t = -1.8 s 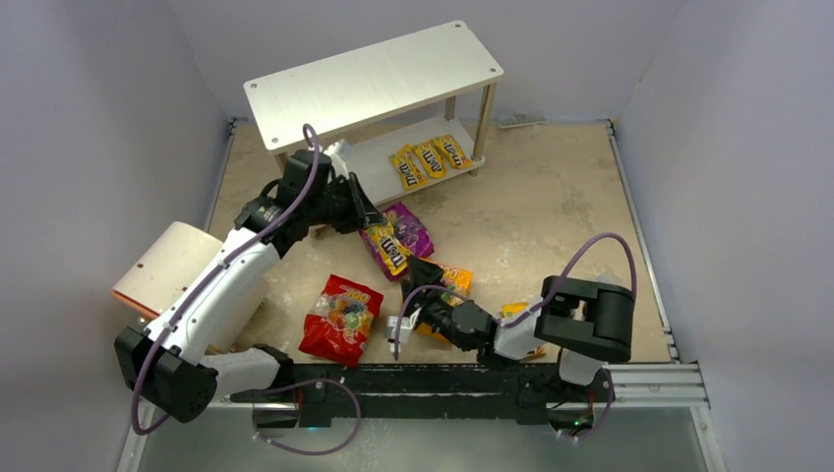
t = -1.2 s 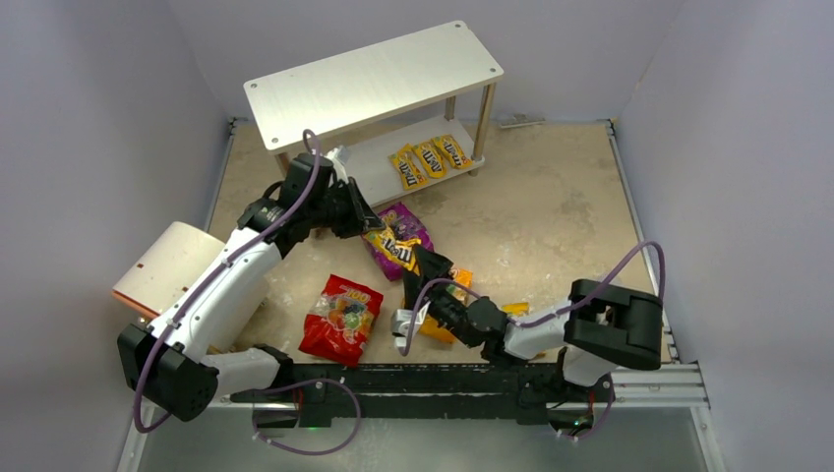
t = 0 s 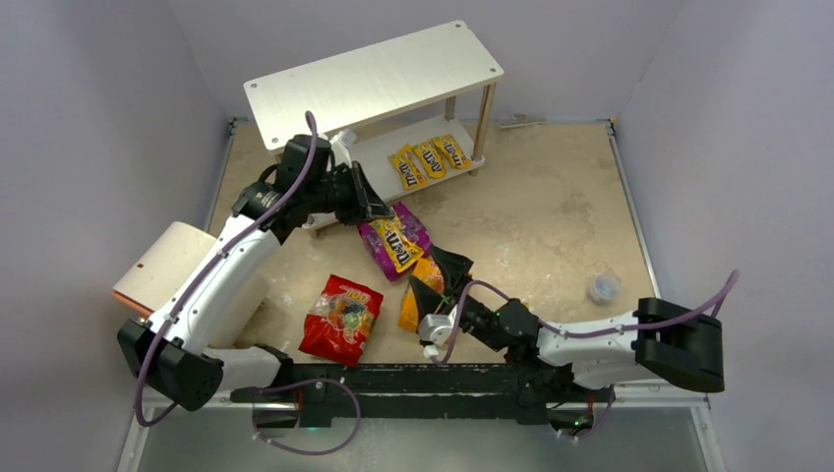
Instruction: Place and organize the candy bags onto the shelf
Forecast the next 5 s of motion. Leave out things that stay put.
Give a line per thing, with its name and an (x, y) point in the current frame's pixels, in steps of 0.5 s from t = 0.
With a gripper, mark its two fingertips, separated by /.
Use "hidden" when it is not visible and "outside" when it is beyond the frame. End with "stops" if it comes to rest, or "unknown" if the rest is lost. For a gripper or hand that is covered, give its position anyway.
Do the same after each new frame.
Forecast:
yellow M&M's bag: (396, 243) (389, 249) (390, 258) (390, 259) (388, 258) (392, 259) (399, 260) (401, 257) (392, 213) (378, 171) (379, 179)
robot's left gripper: (392, 213)/(392, 213) (389, 220)/(390, 220) (388, 228)/(388, 228) (388, 230)/(388, 229) (388, 231)/(389, 231) (389, 232)/(390, 232) (381, 233)/(393, 228) (342, 211)/(370, 207) (280, 238)/(318, 231) (264, 245)/(305, 236) (264, 248)/(304, 238)
robot's right gripper: (409, 276)/(426, 247) (397, 275)/(404, 253) (395, 267)/(404, 249) (392, 268)/(402, 249) (391, 268)/(396, 259) (396, 270)/(398, 266) (408, 272)/(411, 268) (409, 275)/(411, 271) (396, 221)/(398, 217) (382, 176)/(383, 172) (381, 183)/(382, 178)

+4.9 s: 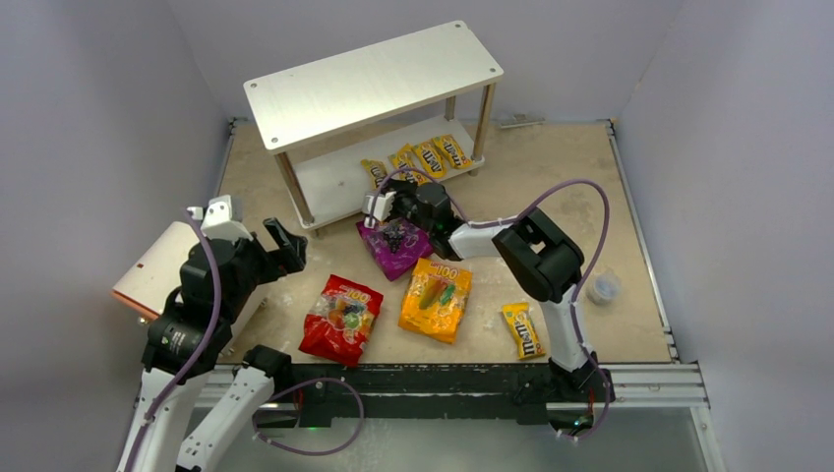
robot's right gripper: (382, 183)/(383, 179) (384, 186)/(384, 181) (386, 189)/(386, 185) (386, 188)/(387, 183) (384, 192)/(386, 175) (390, 204)/(393, 173) (403, 210)/(422, 176) (399, 198)/(431, 184) (397, 206)/(428, 195) (398, 201)/(431, 191) (399, 195)/(431, 184)

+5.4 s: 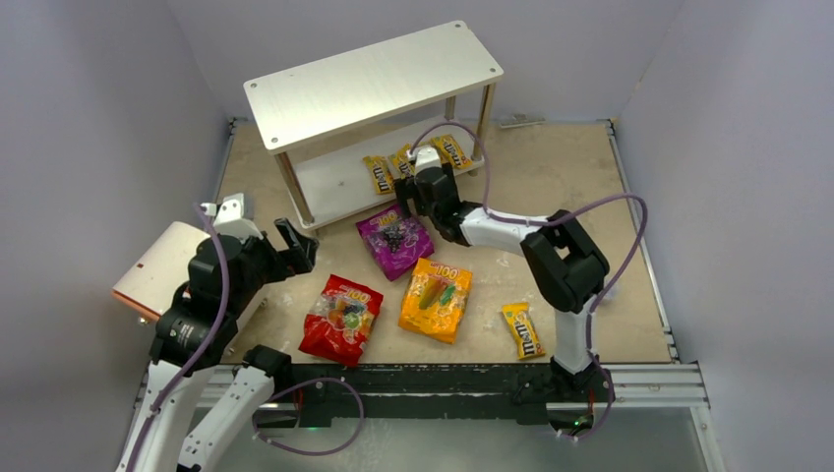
yellow M&M's bag: (523, 330) (523, 330) (523, 330) (523, 330) (518, 331) (512, 332) (498, 293) (474, 262) (457, 260) stops
robot's left gripper: (276, 248)/(316, 240) (300, 245)/(336, 243) (321, 239)/(353, 239) (325, 238)/(357, 239) (326, 239)/(358, 239) (327, 239)/(359, 239) (342, 241)/(371, 242) (414, 264)/(437, 267) (427, 251)/(451, 251) (437, 247)/(455, 247) (451, 256)/(453, 256)
robot's right gripper: (406, 199)/(438, 187) (448, 227)/(485, 222) (499, 281)/(535, 287) (502, 311)/(537, 321) (503, 325)/(536, 334) (502, 335)/(518, 338) (493, 297)/(504, 297) (458, 265)/(467, 264) (448, 270)/(458, 267) stops

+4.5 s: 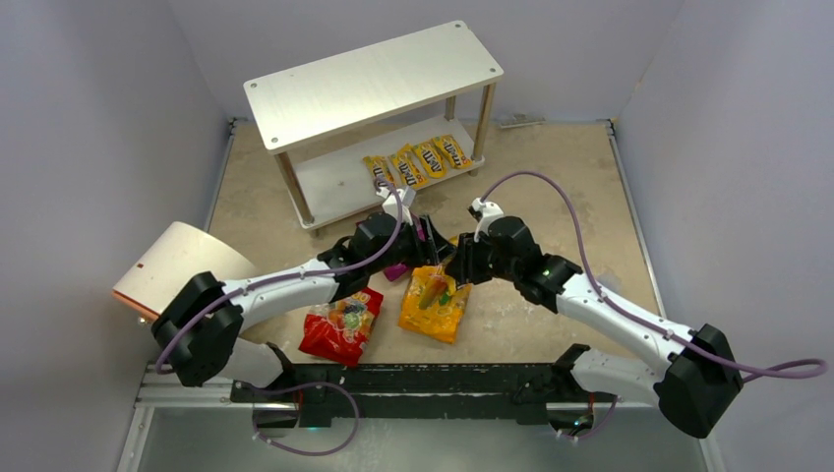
yellow M&M's bag: (455, 258) (452, 258) (438, 251) (374, 220) (374, 233) (374, 231) (380, 233) (386, 235) (389, 235) stops
robot's left gripper: (437, 248)/(455, 247) (451, 256)/(453, 256) (436, 239)/(437, 239) (368, 205)/(369, 205) (367, 221)/(368, 220) (368, 218)/(369, 217) (373, 219)/(374, 218) (379, 223)/(379, 222) stops
robot's right gripper: (446, 269)/(456, 266) (447, 266)/(458, 263) (449, 253)/(479, 232) (395, 272)/(415, 232) (390, 254)/(410, 225) (383, 260)/(402, 231) (385, 256)/(400, 237) (389, 255)/(405, 236) stops

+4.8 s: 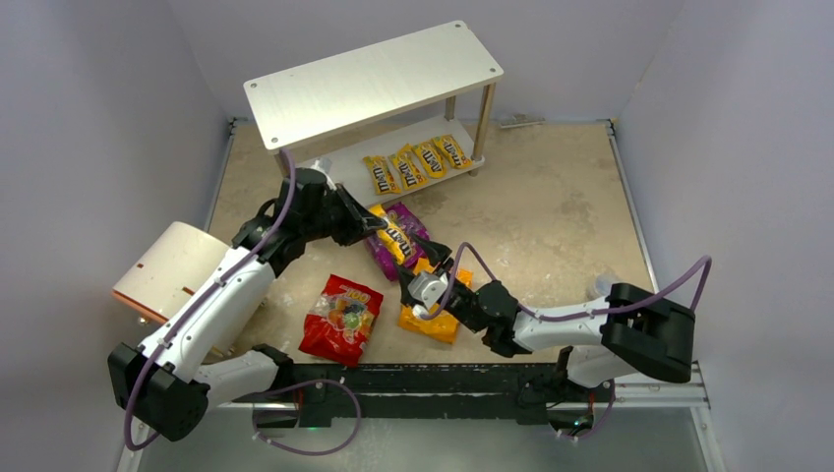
yellow M&M's bag: (394, 236) (396, 235) (397, 233) (394, 235) (382, 235) (354, 206) (349, 194) (356, 188) stops
robot's left gripper: (383, 224)/(384, 224) (386, 223)/(387, 222) (388, 222)/(389, 221) (370, 229)/(389, 214) (307, 225)/(339, 209) (251, 242)/(287, 220) (236, 250)/(273, 226) stops
robot's right gripper: (391, 256)/(408, 233) (394, 256)/(406, 238) (399, 251)/(408, 239) (404, 247)/(409, 240) (393, 252)/(397, 245) (357, 227)/(359, 221) (354, 205)/(356, 199) (359, 199)/(361, 194) (360, 205)/(366, 187) (364, 220)/(373, 189) (374, 222)/(389, 190)

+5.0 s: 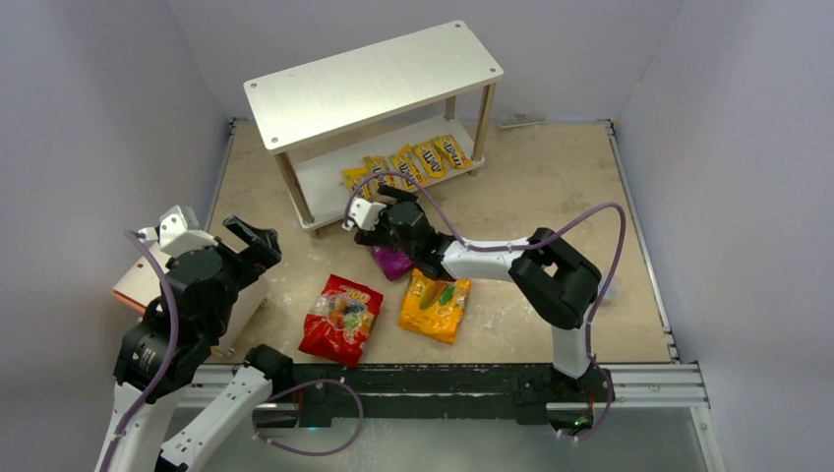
orange candy bag: (435, 300) (435, 300) (435, 300) (435, 300) (435, 300) (435, 300) (435, 298) (443, 290) (447, 231) (425, 117) (418, 51)
robot's left gripper: (235, 254)/(273, 230) (235, 254)/(273, 230) (235, 254)/(273, 230) (249, 248)/(286, 227) (326, 242)/(359, 238) (352, 252)/(382, 251) (353, 254)/(382, 253) (357, 256)/(385, 256) (357, 256)/(385, 256) (355, 257)/(383, 257) (350, 260)/(379, 259)
robot's right gripper: (374, 220)/(390, 188) (370, 210)/(387, 178) (367, 199)/(385, 168) (386, 206)/(411, 178) (438, 233)/(475, 223) (450, 292)/(478, 299) (446, 299)/(460, 305) (453, 293)/(454, 293) (462, 241)/(463, 241) (432, 93)/(433, 92) (435, 44)/(436, 44)

